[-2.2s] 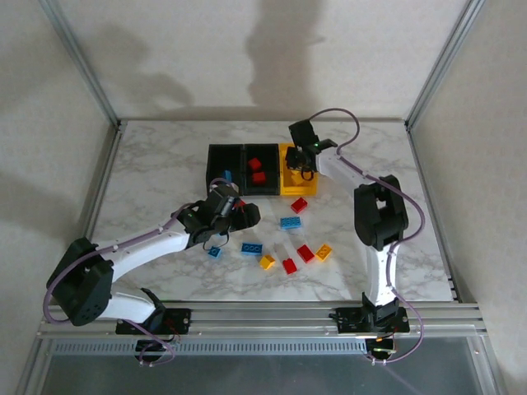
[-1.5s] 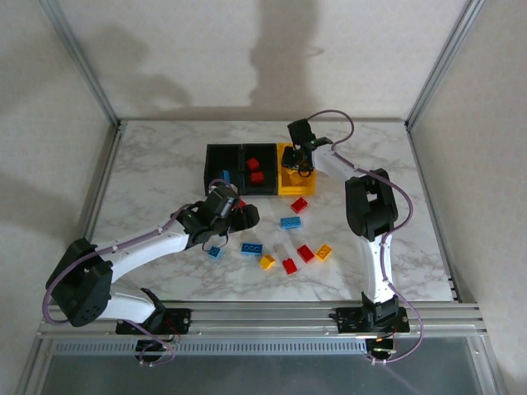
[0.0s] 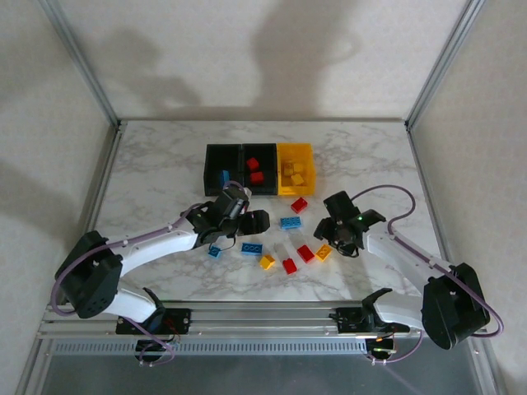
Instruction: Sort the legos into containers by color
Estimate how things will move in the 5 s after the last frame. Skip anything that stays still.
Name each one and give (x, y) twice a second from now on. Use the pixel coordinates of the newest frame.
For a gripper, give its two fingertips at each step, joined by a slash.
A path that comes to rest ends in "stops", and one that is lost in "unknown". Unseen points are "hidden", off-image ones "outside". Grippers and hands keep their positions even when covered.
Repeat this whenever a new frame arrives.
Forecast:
yellow lego brick: (324, 252) (322, 253) (315, 224) (305, 203) (295, 186) (288, 176) stops
robot's left gripper: (247, 223)/(266, 221) (247, 224)/(266, 221) (247, 224)/(265, 221) (244, 221)/(263, 218) (241, 222)/(260, 218) (240, 222)/(260, 218) (238, 222)/(258, 218) (222, 216)/(241, 210) (214, 213)/(233, 209) (213, 213)/(234, 211) (216, 214)/(231, 213)
robot's right gripper: (321, 235)/(339, 245) (315, 248)/(330, 256) (315, 225)/(323, 229) (302, 170)/(310, 174) (290, 168)/(298, 170) (286, 169)/(295, 172) (285, 170)/(296, 174) (284, 173)/(297, 176) (288, 205)/(300, 206) stops

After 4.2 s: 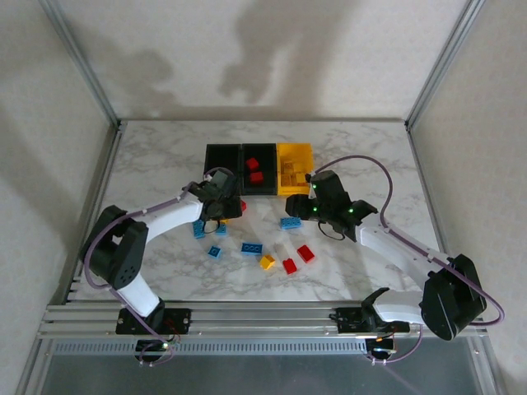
yellow lego brick: (224, 217) hidden hidden hidden hidden hidden hidden hidden hidden (291, 176) (291, 176)
robot's left gripper: (214, 212)/(235, 209) (214, 213)/(233, 210) (218, 214)/(229, 213) (215, 207)/(226, 205) (247, 193)/(258, 192) (281, 177)/(292, 176) (292, 172)/(303, 171) (288, 173)/(303, 173) (276, 172)/(293, 172) (220, 216)/(239, 213) (199, 237)/(217, 230)
robot's right gripper: (289, 205)/(300, 206) (289, 205)/(300, 206) (290, 204)/(301, 205) (290, 204)/(301, 205) (309, 207)/(321, 211) (318, 216)/(330, 221) (321, 219)/(333, 225) (323, 219)/(334, 225) (315, 217)/(329, 222) (284, 238)/(300, 239) (261, 249)/(276, 247)

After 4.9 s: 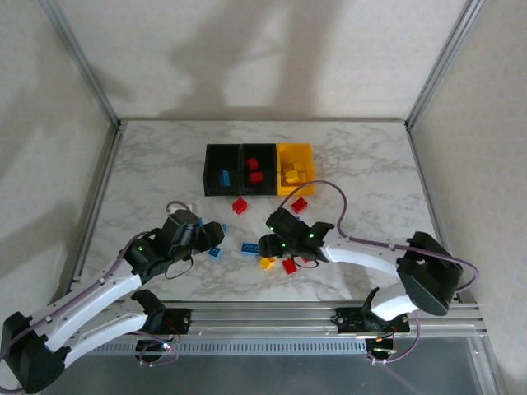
yellow square lego brick: (267, 262) hidden hidden hidden hidden (291, 163) (288, 165) (288, 169) stops
robot's left gripper: (201, 236)/(219, 230) (199, 239)/(216, 232) (198, 239)/(216, 231) (199, 240)/(217, 232) (205, 234)/(223, 226) (207, 231)/(224, 223) (208, 231)/(226, 223) (210, 227)/(228, 219) (217, 219)/(237, 211) (229, 206)/(253, 203) (231, 202)/(254, 201)
robot's right gripper: (264, 248)/(279, 246) (258, 261)/(273, 257) (258, 263)/(269, 259) (266, 251)/(276, 247) (285, 175)/(294, 176) (290, 154)/(299, 156) (286, 155)/(296, 157) (285, 151)/(298, 153) (289, 175)/(302, 177) (308, 210)/(320, 212) (309, 212)/(321, 214)

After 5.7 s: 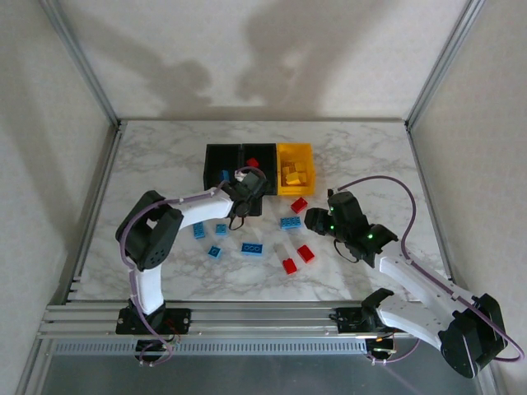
robot's left gripper: (240, 205)/(255, 206) (244, 206)/(252, 206) (247, 192)/(255, 192) (259, 164)/(267, 164) (259, 162)/(267, 162) (259, 167)/(267, 166) (255, 167)/(270, 166) (253, 173)/(271, 173) (263, 218)/(282, 219) (272, 255)/(293, 258) (278, 264)/(300, 268)
robot's right gripper: (309, 216)/(321, 218) (311, 218)/(323, 221) (312, 217)/(324, 220) (311, 217)/(323, 220) (312, 218)/(323, 222) (313, 218)/(325, 222) (314, 219)/(325, 223) (316, 218)/(329, 222) (322, 227)/(337, 234) (323, 229)/(340, 237) (334, 225)/(351, 235)

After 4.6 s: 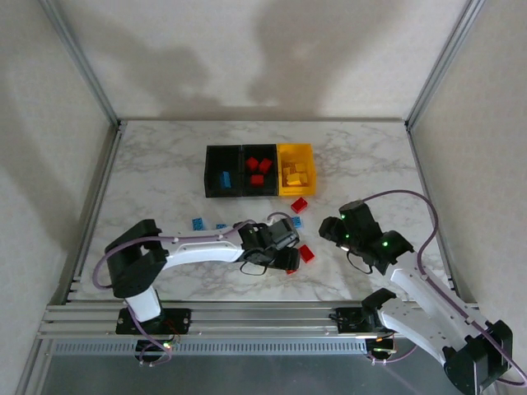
red lego brick: (289, 266) hidden hidden hidden hidden hidden hidden hidden (265, 177) stops
robot's left gripper: (272, 259)/(294, 262) (278, 264)/(299, 267) (279, 263)/(292, 265) (278, 260)/(290, 263) (275, 263)/(284, 265) (272, 235)/(280, 235) (255, 168)/(263, 167) (257, 168)/(265, 167) (254, 168)/(268, 167) (248, 180)/(266, 179) (228, 212)/(247, 210)
robot's right gripper: (326, 228)/(343, 237) (334, 227)/(351, 237) (334, 228)/(350, 237) (334, 228)/(350, 238) (333, 228)/(350, 238) (325, 223)/(340, 232) (318, 219)/(332, 227) (318, 216)/(332, 224) (320, 216)/(334, 224) (316, 223)/(332, 230) (304, 237)/(321, 243)

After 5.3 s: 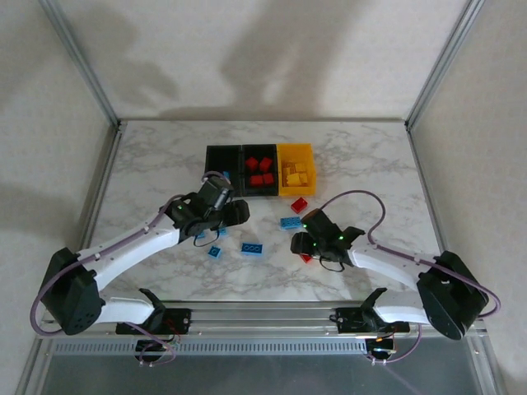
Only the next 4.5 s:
red lego brick: (306, 253) hidden hidden hidden (255, 170) stops
robot's left gripper: (226, 214)/(244, 211) (220, 218)/(239, 214) (208, 211)/(226, 204) (206, 211)/(223, 204) (206, 211)/(224, 203) (218, 213)/(236, 206) (224, 212)/(243, 205) stops
robot's right gripper: (296, 246)/(314, 249) (287, 251)/(297, 252) (263, 203)/(271, 204) (258, 170)/(266, 171) (257, 166)/(271, 167) (287, 187)/(306, 191) (290, 206)/(309, 212) (288, 205)/(304, 211) (298, 207)/(306, 210) (303, 198)/(311, 201)

